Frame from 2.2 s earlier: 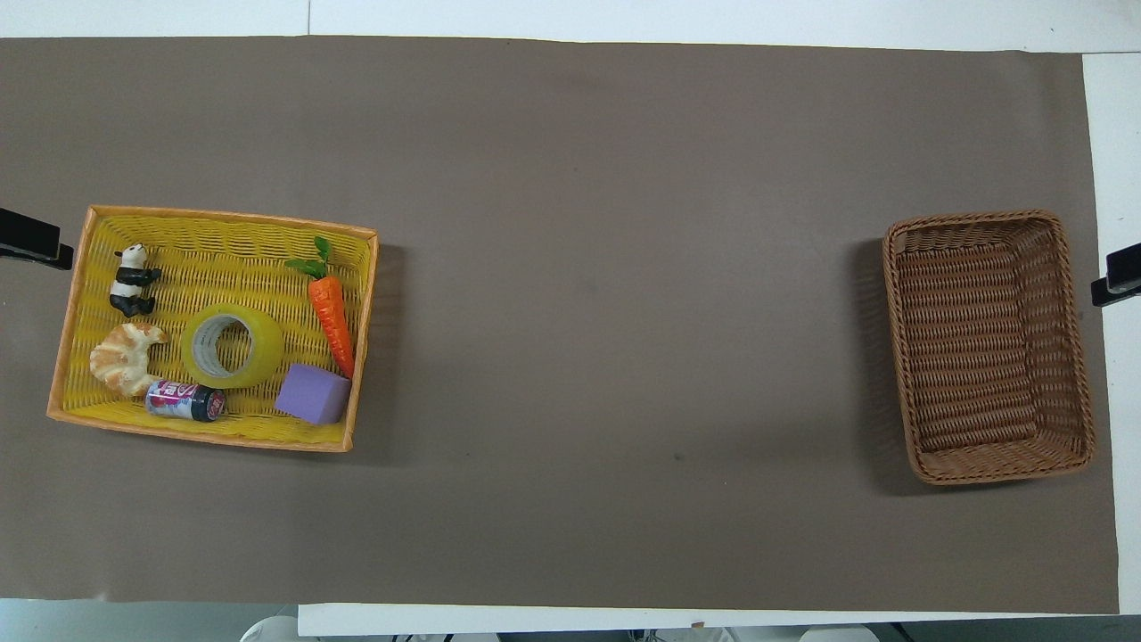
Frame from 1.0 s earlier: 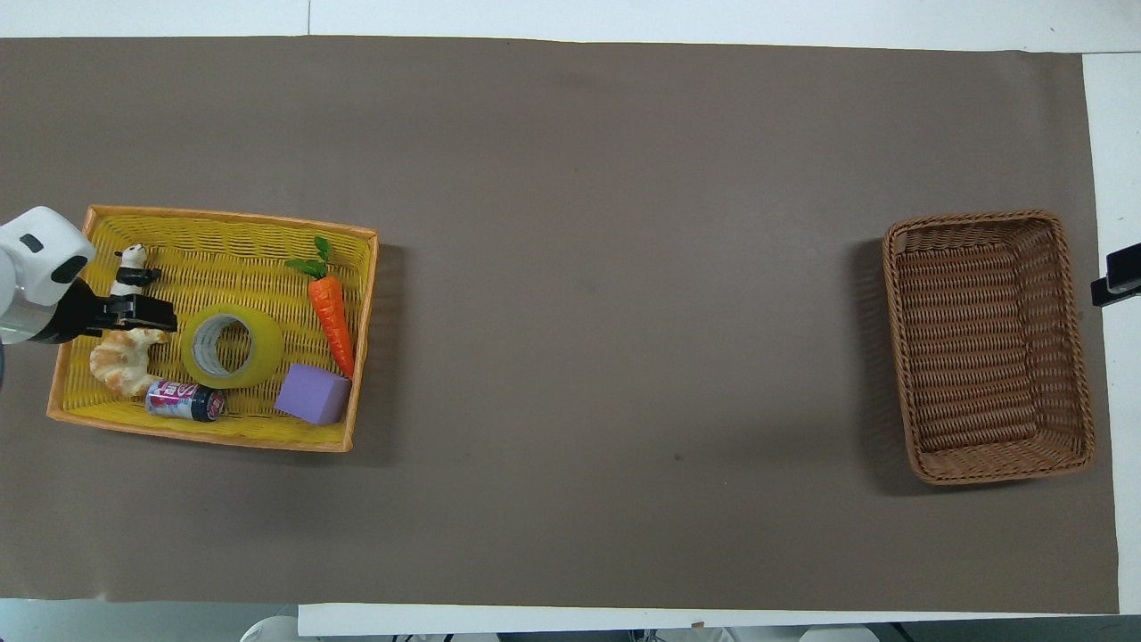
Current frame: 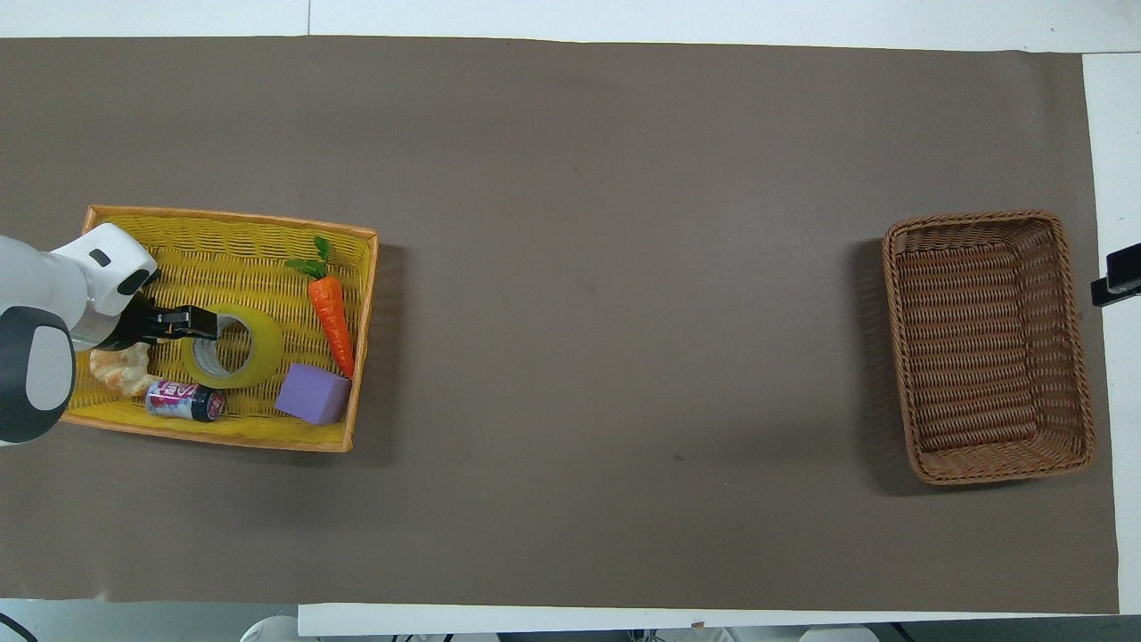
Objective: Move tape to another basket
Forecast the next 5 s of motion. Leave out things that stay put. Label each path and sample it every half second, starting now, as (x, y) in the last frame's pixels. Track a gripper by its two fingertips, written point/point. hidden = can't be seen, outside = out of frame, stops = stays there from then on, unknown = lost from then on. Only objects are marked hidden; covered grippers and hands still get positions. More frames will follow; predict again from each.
yellow tape roll: (234, 346) (234, 346) (234, 346) (234, 347) (235, 349) (235, 302) (358, 261) (483, 274) (512, 284) stops
robot's left gripper: (207, 331)/(150, 335) (216, 337)/(163, 343) (223, 347)/(174, 357) (224, 356)/(179, 367) (214, 359)/(199, 362) (196, 309)/(180, 313) (346, 278)/(331, 285) (464, 286)/(448, 294) (495, 303)/(479, 310) stops
robot's right gripper: outside/(1102, 294) outside/(1102, 294) outside/(1102, 294) outside/(1102, 294) outside/(1102, 294) outside/(1102, 294) outside/(1102, 294) outside/(1102, 294) outside/(1071, 296) (993, 277)/(949, 272) (766, 242)/(729, 229)

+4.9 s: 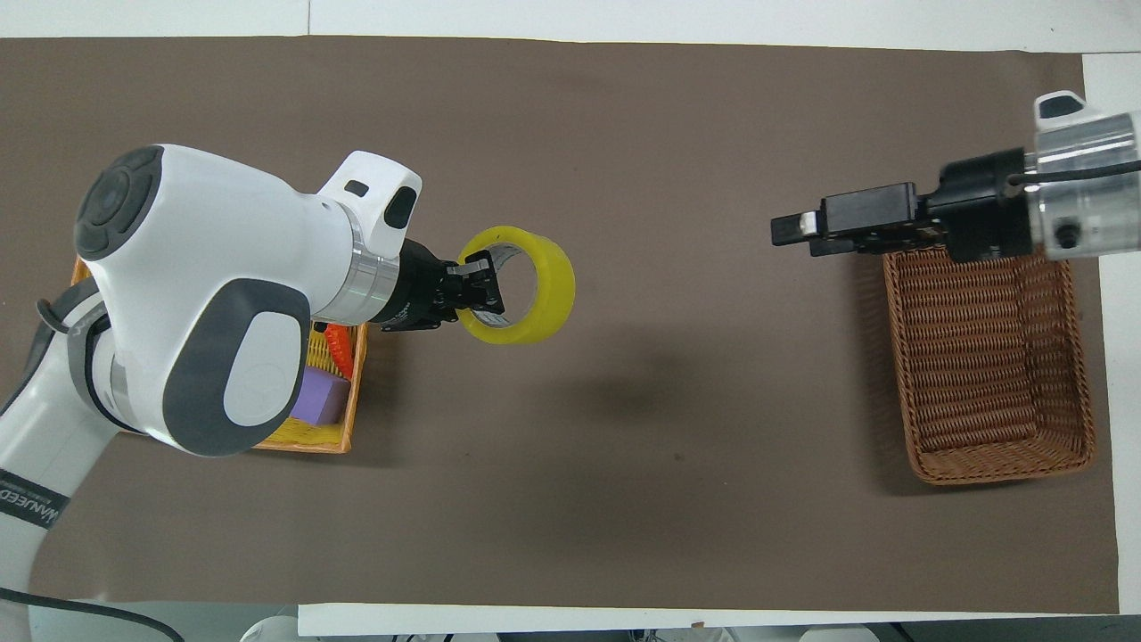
yellow tape roll: (515, 285) (519, 287) (519, 289) (519, 291) (519, 291) (517, 291) (515, 289) (515, 289) (517, 289) (535, 286) (729, 271)
robot's left gripper: (493, 301)/(478, 309) (497, 304)/(481, 311) (497, 305)/(482, 313) (497, 307)/(481, 315) (496, 307)/(481, 315) (496, 307)/(481, 315) (495, 307)/(479, 314) (495, 285)/(454, 309) (310, 216)/(239, 261) (76, 241)/outside (24, 252)/outside
robot's right gripper: (803, 243)/(766, 232) (648, 265)/(602, 256) (611, 271)/(563, 261) (597, 282)/(548, 266) (586, 289)/(538, 272) (573, 293)/(530, 281) (566, 292)/(538, 284) (567, 292)/(539, 284) (567, 293)/(539, 284) (577, 289)/(550, 282) (776, 272)/(760, 266)

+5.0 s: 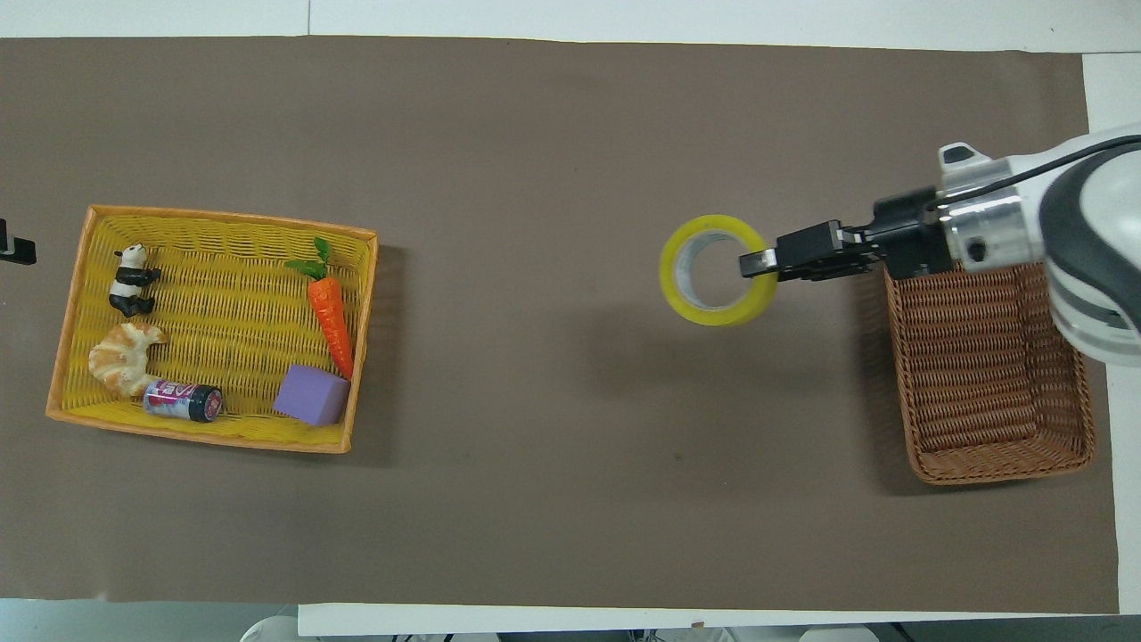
yellow tape roll: (718, 269) (925, 310) (978, 342) (970, 358) stops
robot's left gripper: (22, 253)/outside (29, 252)/outside (26, 252)/outside (6, 253)/outside (16, 245)/outside (6, 240)/outside (13, 237)/outside outside (3, 235)/outside stops
robot's right gripper: (764, 272)/(747, 266) (972, 310)/(962, 308) (1020, 339)/(1011, 342) (1007, 349)/(999, 354) (1007, 350)/(997, 357) (1051, 337)/(1028, 353) (1082, 308)/(1040, 333) (1115, 291)/(1037, 304) outside/(1059, 297) outside/(1077, 269) outside/(1084, 266)

